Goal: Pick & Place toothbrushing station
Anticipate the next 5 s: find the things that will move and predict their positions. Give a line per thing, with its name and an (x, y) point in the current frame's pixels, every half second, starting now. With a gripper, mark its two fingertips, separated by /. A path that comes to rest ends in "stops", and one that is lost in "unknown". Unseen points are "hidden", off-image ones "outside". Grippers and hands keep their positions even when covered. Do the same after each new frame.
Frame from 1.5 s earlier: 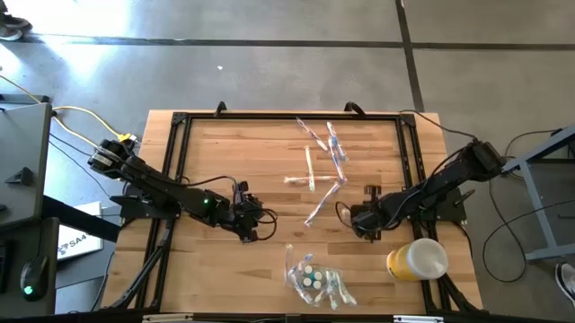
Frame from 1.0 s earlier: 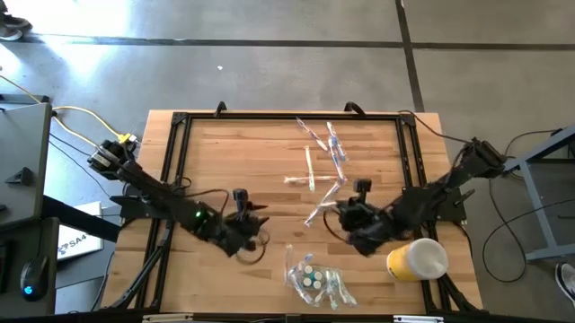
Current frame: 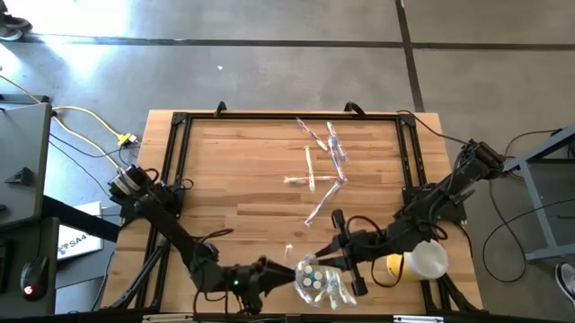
wrapped green toothbrush: (326, 282) (318, 272) (311, 262) (306, 256) (302, 251) (298, 246) (289, 261) (279, 276) (274, 271) (276, 270) (285, 276)
robot's left gripper: (296, 281)/(296, 275) (310, 272)/(307, 265) (313, 276)/(311, 267) (313, 272)/(310, 264) (319, 263)/(316, 256) (318, 257)/(318, 256) (307, 259)/(307, 259) (282, 274)/(282, 275) (274, 280)/(274, 281) (285, 271)/(285, 271) (287, 279)/(286, 280)
robot's right gripper: (310, 262)/(309, 261) (310, 266)/(309, 265) (304, 256)/(303, 255) (307, 263)/(306, 262) (302, 255)/(302, 254) (301, 255)/(300, 251) (314, 264)/(308, 243) (335, 263)/(333, 240) (336, 262)/(335, 240) (336, 257)/(336, 235) (336, 257)/(336, 236)

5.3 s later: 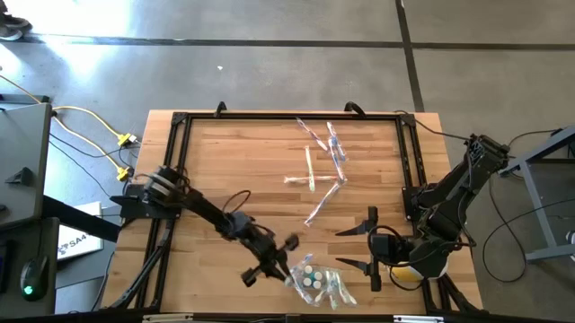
wrapped green toothbrush: (290, 279) (288, 278) (286, 277) (289, 279) (293, 282) (295, 279) (297, 277) stops
robot's left gripper: (293, 283)/(292, 284) (295, 282)/(294, 283) (287, 284)/(286, 284) (294, 293)/(294, 294) (295, 286)/(294, 287) (295, 280)/(294, 280) (302, 279)/(302, 280) (303, 272)/(303, 273) (304, 270)/(303, 279) (301, 270)/(300, 284) (283, 246)/(285, 259)
robot's right gripper: (335, 257)/(336, 235) (335, 258)/(335, 236) (335, 258)/(335, 236) (335, 256)/(334, 234) (331, 249)/(331, 228) (332, 252)/(333, 231) (333, 253)/(333, 231) (335, 251)/(335, 230) (336, 251)/(336, 231) (336, 251)/(336, 231) (335, 216)/(342, 198)

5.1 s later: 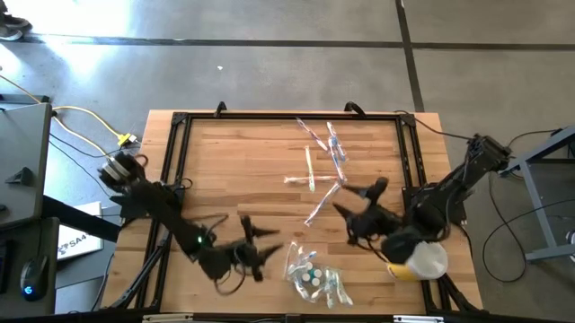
robot's left gripper: (281, 231)/(284, 243) (279, 169)/(281, 181) (279, 157)/(279, 167) (276, 160)/(276, 170) (274, 166)/(274, 175) (274, 169)/(273, 179) (273, 170)/(273, 179) (270, 173)/(270, 182) stops
robot's right gripper: (334, 204)/(342, 187) (336, 167)/(344, 152) (329, 151)/(336, 138) (327, 135)/(337, 127) (328, 136)/(338, 129) (331, 134)/(341, 126) (333, 144)/(343, 135) (346, 149)/(355, 141) (338, 152)/(347, 145) (338, 151)/(346, 144) (344, 147)/(344, 147)

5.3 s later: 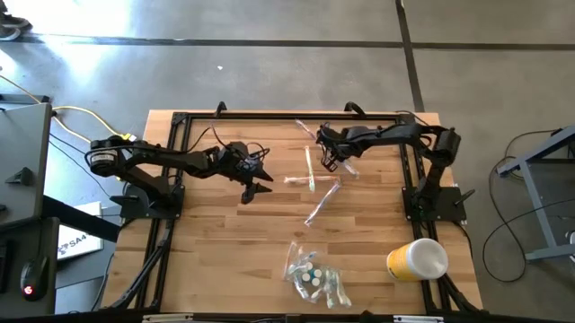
wrapped blue toothbrush: (338, 151) (319, 162) (301, 172) (296, 175) (295, 174) (294, 175) (294, 179) (296, 181) (296, 181) (291, 197) (280, 223)
robot's left gripper: (273, 182)/(272, 191) (279, 188)/(277, 197) (286, 179)/(283, 190) (290, 175)/(287, 189) (290, 171)/(287, 187) (294, 168)/(292, 184) (293, 176)/(293, 178) (293, 178)/(293, 179) (293, 179)/(293, 180) (292, 186)/(292, 186) (279, 221)/(279, 221)
robot's right gripper: (341, 151)/(341, 150) (330, 150)/(331, 150) (305, 181)/(306, 181) (302, 181)/(303, 180) (301, 180)/(302, 179) (298, 180)/(299, 179) (297, 184)/(297, 183) (297, 186)/(298, 183) (297, 189)/(305, 175) (305, 187)/(314, 170) (335, 185)/(347, 168)

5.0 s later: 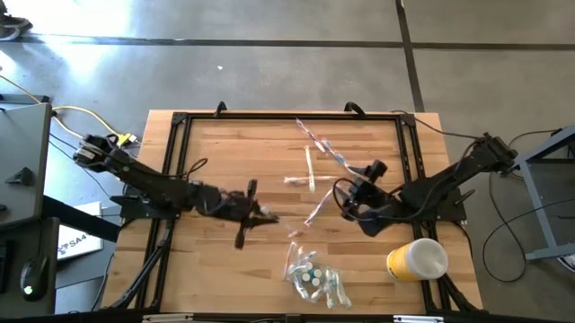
wrapped green toothbrush: (299, 274) (299, 274) (299, 274) (297, 278) (295, 280) (294, 282) stops
wrapped blue toothbrush: (280, 223) (284, 264) (294, 267) (291, 268) (288, 270) stops
robot's left gripper: (279, 221)/(279, 221) (284, 260)/(284, 260) (294, 263)/(294, 264) (290, 267)/(290, 268) (286, 271)/(286, 271) (286, 271)/(286, 274) (285, 270)/(285, 279) (275, 274)/(275, 283) (262, 257)/(261, 266) (253, 240)/(252, 249) (257, 220)/(256, 228)
robot's right gripper: (335, 185)/(347, 168) (342, 196)/(354, 179) (352, 228)/(360, 207) (358, 247)/(364, 225) (358, 247)/(364, 226) (357, 245)/(364, 224) (357, 248)/(361, 225) (348, 234)/(353, 213) (342, 182)/(354, 165) (338, 157)/(350, 145) (337, 161)/(347, 149)

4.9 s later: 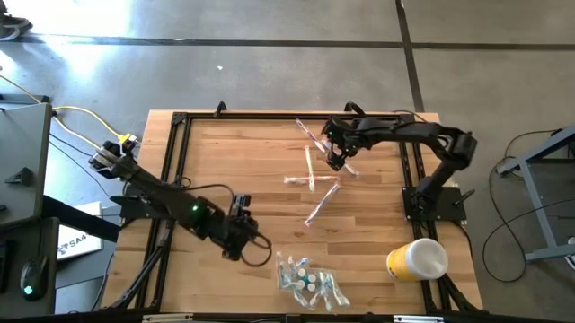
wrapped blue toothbrush: (341, 158) (341, 158) (338, 160) (344, 153) (339, 193) (327, 238) (324, 256) (324, 267) (325, 276) stops
robot's left gripper: (256, 223)/(255, 231) (260, 218)/(258, 226) (262, 225)/(260, 233) (264, 237)/(261, 244) (265, 251)/(262, 259) (267, 255)/(263, 263) (262, 264)/(258, 272) stops
robot's right gripper: (336, 159)/(347, 148) (335, 163)/(344, 151) (338, 161)/(341, 158) (342, 154)/(343, 154) (338, 189)/(338, 188) (324, 235)/(324, 234) (324, 268)/(324, 267) (325, 274)/(325, 273) (325, 279)/(324, 278) (327, 286)/(327, 286) (320, 279)/(320, 279)

